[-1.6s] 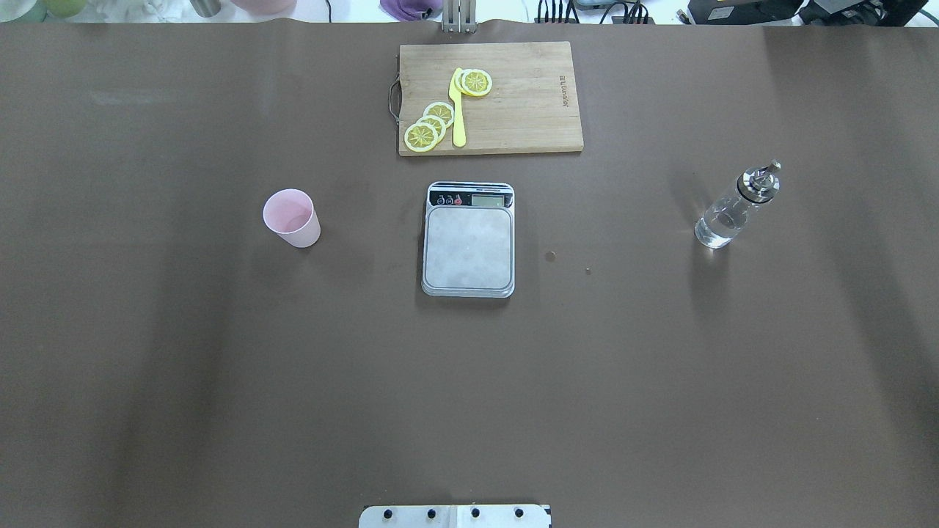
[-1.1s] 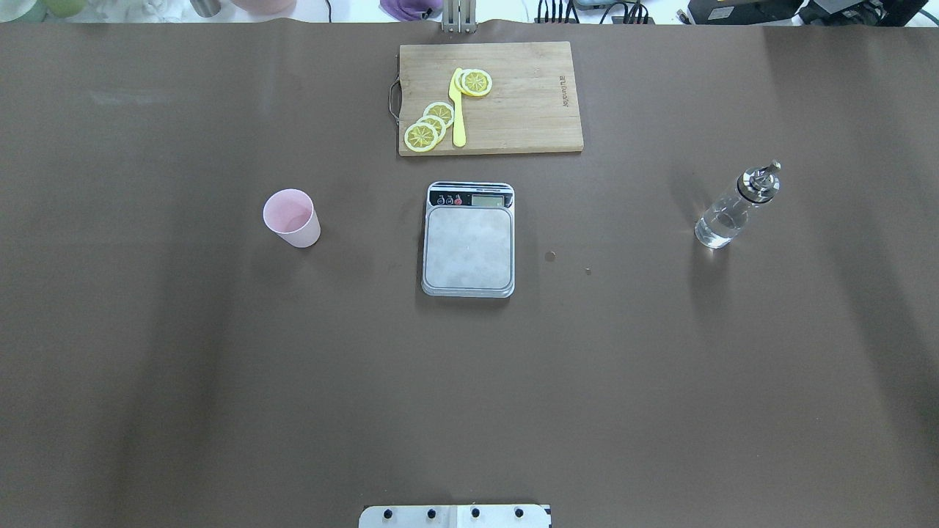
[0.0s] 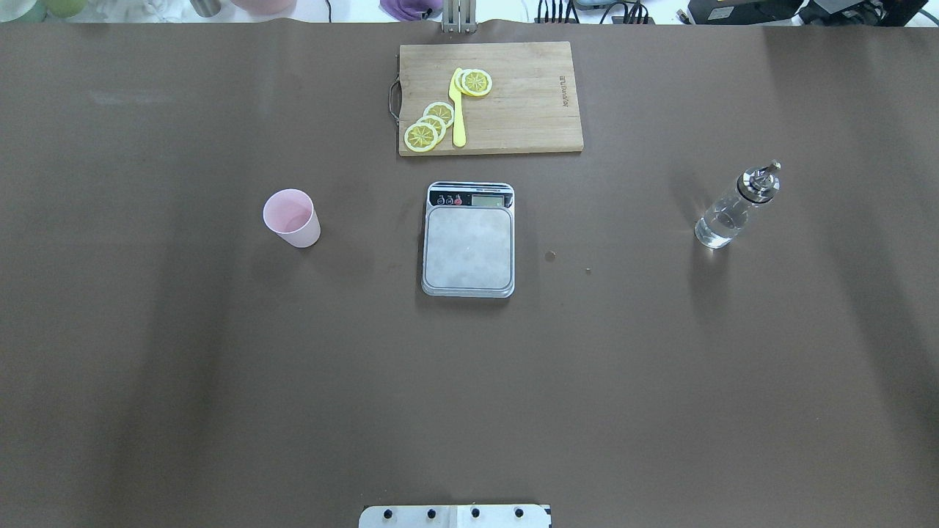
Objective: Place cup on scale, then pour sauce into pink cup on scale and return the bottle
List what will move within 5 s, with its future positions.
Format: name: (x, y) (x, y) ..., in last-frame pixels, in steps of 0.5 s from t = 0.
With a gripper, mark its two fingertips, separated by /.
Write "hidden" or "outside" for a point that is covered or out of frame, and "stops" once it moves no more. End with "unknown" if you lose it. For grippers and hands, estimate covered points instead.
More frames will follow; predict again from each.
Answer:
robot's left gripper: outside outside outside outside outside outside outside outside outside/(46, 128) (93, 176)/(154, 158) (193, 199)/(248, 177)

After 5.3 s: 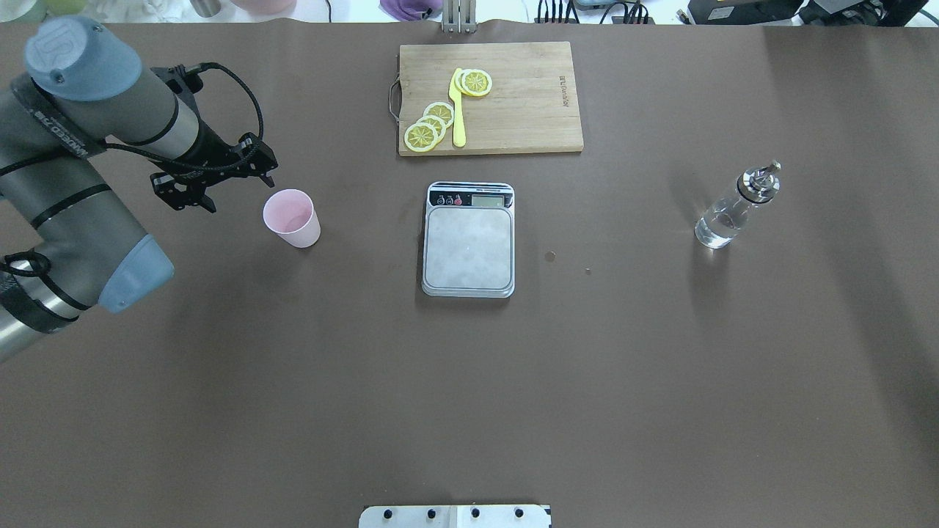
pink plastic cup: (292, 219) (292, 219) (292, 219) (292, 219) (297, 221) (303, 217) (309, 210) (326, 196) (379, 180) (426, 193) (457, 211)
robot's left gripper: (215, 207)/(269, 185) (231, 224)/(283, 204) (234, 227)/(282, 209) (256, 233)/(290, 220) (271, 238)/(288, 231) (270, 237)/(278, 234) (272, 226)/(274, 226) (302, 207)/(304, 206) (368, 177)/(370, 176) (415, 197)/(417, 196) (441, 231)/(443, 229)

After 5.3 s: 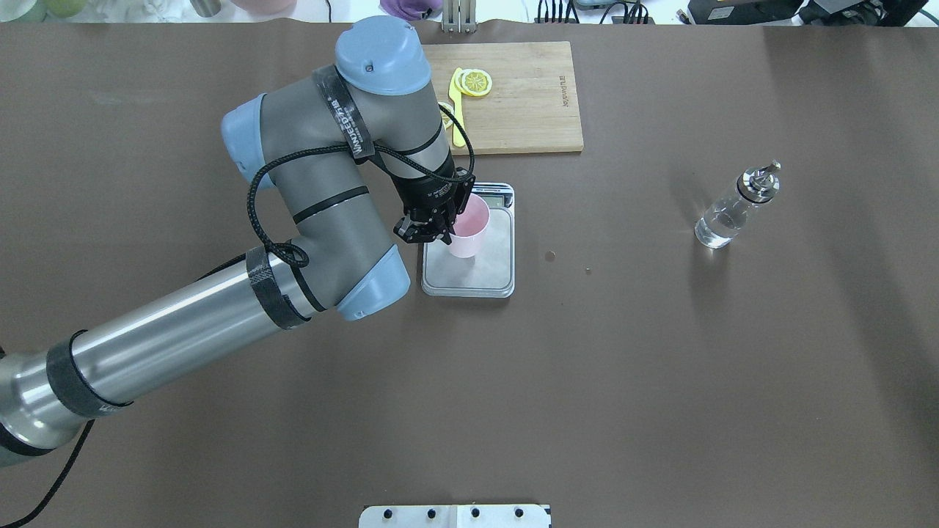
robot's left gripper: (445, 239)/(447, 238) (446, 246)/(448, 245) (442, 251)/(457, 237) (425, 255)/(463, 219) (397, 264)/(444, 224) (357, 229)/(412, 189) (282, 194)/(339, 161) (269, 193)/(327, 163) (263, 195)/(321, 165) stops
robot's right gripper: outside outside outside outside outside outside outside outside (868, 183)/(932, 184) (806, 214)/(874, 217) (766, 237)/(836, 241)

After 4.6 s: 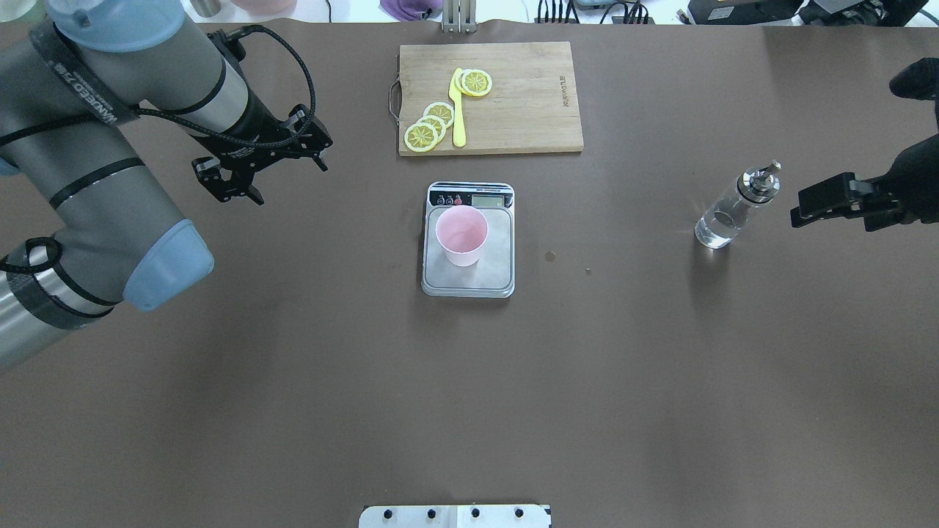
robot's right gripper: (795, 221)/(863, 224) (758, 241)/(827, 246) (745, 243)/(815, 248) (754, 237)/(826, 239) (768, 247)/(834, 245) (746, 257)/(809, 252) (730, 259)/(791, 251) (722, 258)/(776, 249) (742, 253)/(795, 238) (746, 259)/(801, 243) (742, 265)/(796, 248)

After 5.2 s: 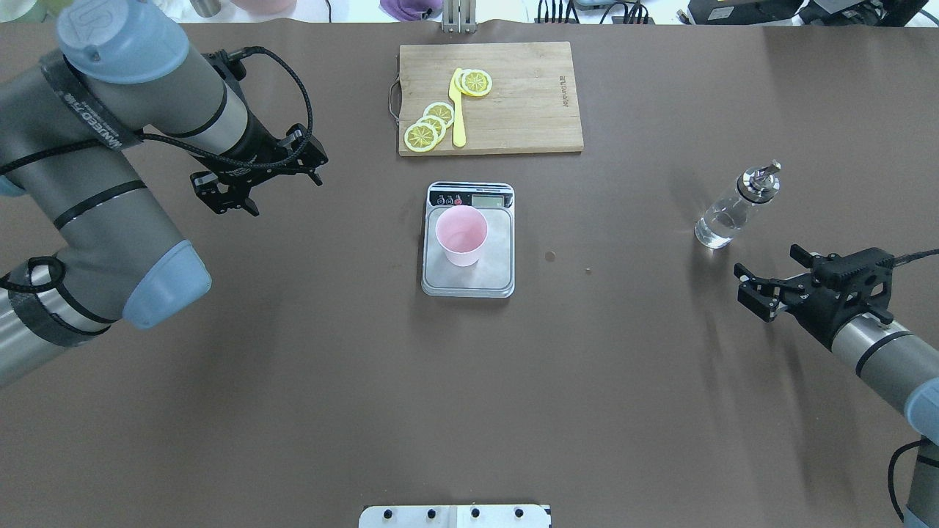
clear glass bottle with metal spout: (735, 208) (735, 208) (735, 208) (735, 208) (735, 208) (735, 208) (735, 208) (734, 208) (735, 201) (742, 180) (741, 159)
robot's right gripper: (737, 266)/(789, 249) (731, 266)/(781, 246) (728, 252)/(778, 233) (718, 240)/(768, 222) (715, 233)/(765, 216) (705, 223)/(753, 207) (703, 218)/(749, 203) (702, 211)/(743, 198) (707, 202)/(742, 191) (713, 184)/(748, 172) (710, 166)/(747, 154)

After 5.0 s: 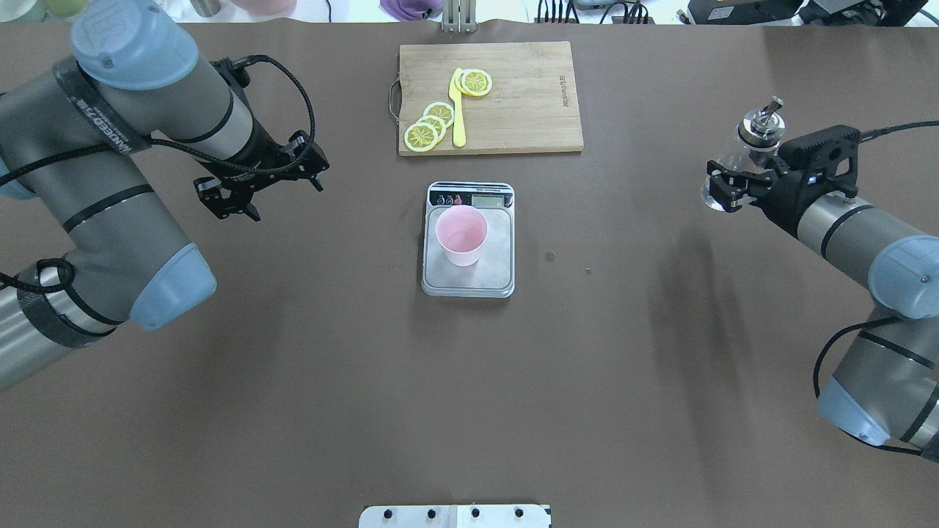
clear glass bottle with metal spout: (741, 158) (730, 144) (700, 157) (661, 173) (634, 161) (622, 174) (595, 177) (585, 173) (592, 172) (594, 179) (591, 182)
robot's left gripper: (258, 214)/(315, 187) (257, 213)/(314, 187) (255, 212)/(312, 185) (247, 217)/(304, 190) (247, 218)/(304, 192) (247, 218)/(304, 192) (242, 220)/(299, 193) (241, 220)/(298, 194) (241, 220)/(297, 194) (235, 212)/(292, 185) (193, 182)/(254, 160)
robot's right gripper: (710, 165)/(747, 153) (704, 148)/(746, 135) (680, 163)/(724, 147) (639, 181)/(682, 159) (608, 169)/(651, 147) (604, 183)/(644, 157) (576, 189)/(615, 163) (562, 184)/(600, 156) (583, 185)/(615, 151) (589, 192)/(617, 158) (575, 196)/(600, 163)

